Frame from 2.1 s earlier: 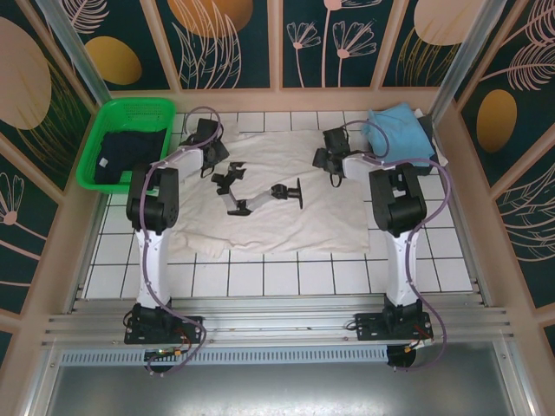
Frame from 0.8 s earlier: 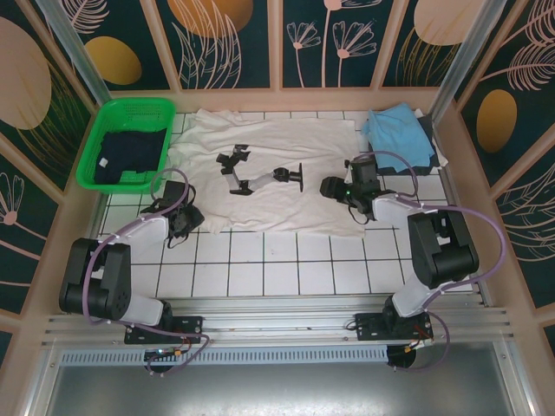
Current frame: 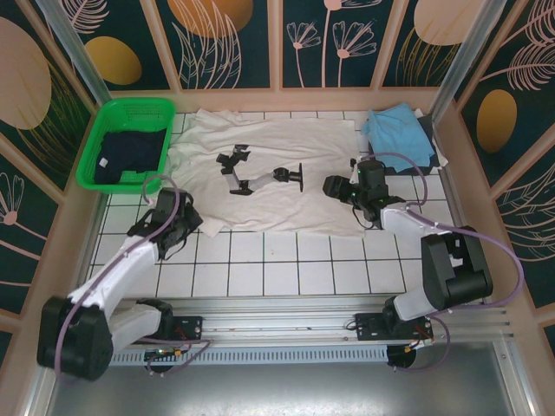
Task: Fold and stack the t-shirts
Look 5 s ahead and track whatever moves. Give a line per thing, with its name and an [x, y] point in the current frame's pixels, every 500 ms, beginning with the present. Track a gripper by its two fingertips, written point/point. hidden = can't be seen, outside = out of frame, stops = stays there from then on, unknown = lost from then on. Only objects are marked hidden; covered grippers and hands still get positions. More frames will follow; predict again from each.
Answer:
white t-shirt with robot print: [259, 175] [258, 178] [257, 181] [257, 181] [257, 181] [257, 181] [258, 177] [258, 167] [261, 163] stops
robot's left gripper: [191, 218]/[191, 218] [196, 262]/[199, 258] [188, 258]/[198, 248] [173, 271]/[183, 258] [180, 263]/[181, 263] [177, 241]/[177, 241] [166, 226]/[166, 226] [174, 188]/[174, 188] [185, 163]/[186, 163] [186, 151]/[186, 151] [182, 157]/[182, 157]
robot's right gripper: [327, 183]/[342, 188] [325, 193]/[341, 197] [335, 208]/[351, 213] [362, 225]/[378, 236] [357, 231]/[370, 241] [357, 236]/[358, 237] [369, 214]/[369, 214] [365, 193]/[365, 194] [361, 182]/[361, 182] [359, 175]/[359, 175] [358, 172]/[358, 172]

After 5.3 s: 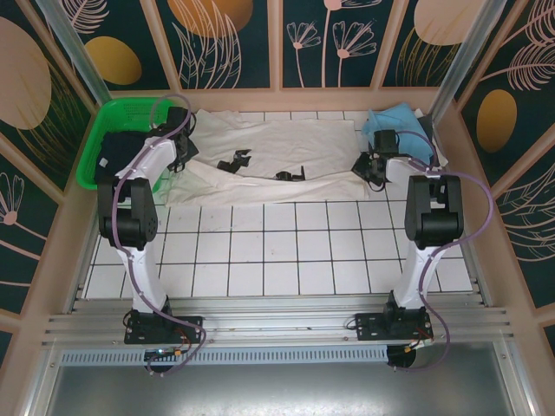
white t-shirt with robot print: [262, 160] [262, 160] [262, 160] [262, 159] [262, 159] [262, 160] [261, 169] [260, 179] stops
robot's left gripper: [178, 157]/[178, 157] [174, 158]/[174, 158] [177, 159]/[177, 159] [176, 154]/[187, 146] [202, 174]/[213, 168] [192, 202]/[204, 197] [191, 202]/[194, 201] [185, 223]/[195, 218] [184, 196]/[197, 190] [181, 196]/[193, 190] [182, 190]/[191, 185]
robot's right gripper: [359, 171]/[359, 171] [360, 169]/[360, 169] [357, 169]/[357, 169] [348, 161]/[356, 166] [327, 166]/[334, 169] [326, 158]/[334, 161] [334, 184]/[343, 187] [354, 182]/[364, 185] [355, 181]/[364, 184] [358, 185]/[363, 186] [360, 184]/[361, 185]

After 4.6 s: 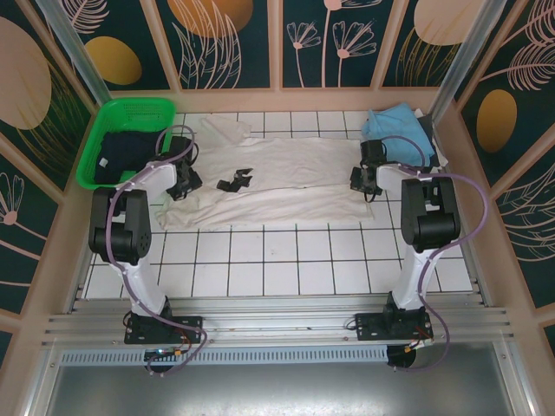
white t-shirt with robot print: [260, 179] [260, 179] [260, 179] [260, 179] [260, 179] [260, 179] [260, 179] [264, 186] [267, 194] stops
robot's left gripper: [179, 192]/[191, 186] [182, 188]/[190, 183] [185, 181]/[187, 180] [181, 178]/[184, 177] [180, 176]/[182, 175] [178, 173]/[181, 172] [180, 172]/[180, 172] [157, 161]/[157, 161] [156, 192]/[156, 192] [167, 196]/[167, 196] [169, 192]/[169, 192]
robot's right gripper: [359, 185]/[363, 186] [360, 184]/[361, 185] [360, 184]/[360, 184] [360, 184]/[360, 184] [359, 184]/[359, 184] [355, 184]/[355, 184] [356, 182]/[356, 182] [365, 180]/[365, 180] [370, 203]/[370, 203] [363, 184]/[372, 188] [349, 177]/[355, 179]

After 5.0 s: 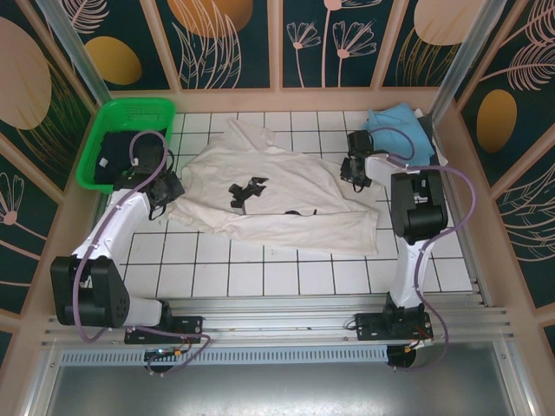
robot's left gripper: [169, 192]/[169, 192] [157, 194]/[157, 193] [154, 193]/[154, 193] [163, 191]/[163, 191] [173, 179]/[173, 179] [174, 177]/[174, 177] [172, 178]/[172, 178] [162, 179]/[162, 179] [151, 196]/[151, 196] [159, 202]/[160, 202] [165, 192]/[165, 192]
robot's right gripper: [349, 176]/[355, 178] [333, 142]/[338, 144] [337, 151]/[344, 153] [354, 204]/[362, 206] [345, 183]/[352, 185] [352, 201]/[359, 202] [357, 201]/[357, 201] [362, 195]/[362, 195] [377, 227]/[377, 227] [375, 228]/[375, 228] [377, 222]/[377, 222]

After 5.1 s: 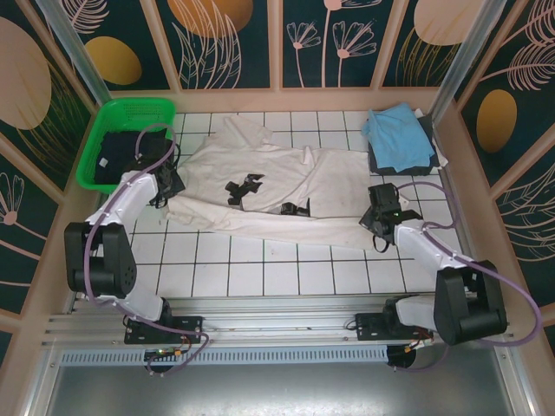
white t-shirt with robot print: [270, 189] [270, 189] [270, 189] [268, 188] [265, 188] [262, 187] [259, 185] [254, 180] [257, 180] [260, 183] [261, 184]
robot's left gripper: [165, 192]/[165, 192] [168, 184]/[169, 184] [167, 167]/[177, 163] [221, 173]/[232, 172] [200, 190]/[210, 186] [207, 155]/[219, 151] [203, 146]/[214, 142] [198, 145]/[213, 137] [188, 164]/[209, 154] [172, 232]/[187, 222] [185, 219]/[196, 213]
robot's right gripper: [376, 222]/[377, 222] [376, 226]/[376, 226] [370, 211]/[381, 216] [345, 213]/[356, 219] [356, 211]/[368, 216] [351, 201]/[362, 206] [349, 198]/[360, 203] [339, 198]/[351, 202] [326, 218]/[339, 221] [340, 221]/[352, 225] [340, 222]/[352, 226]

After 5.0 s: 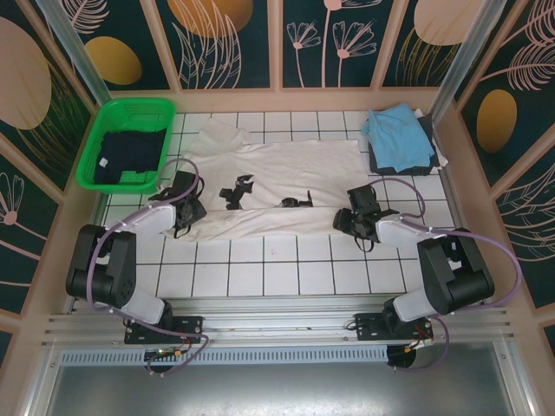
robot's left gripper: [184, 218]/[196, 211] [189, 214]/[195, 210] [184, 215]/[196, 208] [190, 206]/[191, 206] [189, 197]/[196, 193] [184, 222]/[195, 215] [184, 214]/[195, 208] [187, 213]/[195, 208] [183, 211]/[194, 204] [187, 211]/[192, 208] [213, 204]/[226, 201]

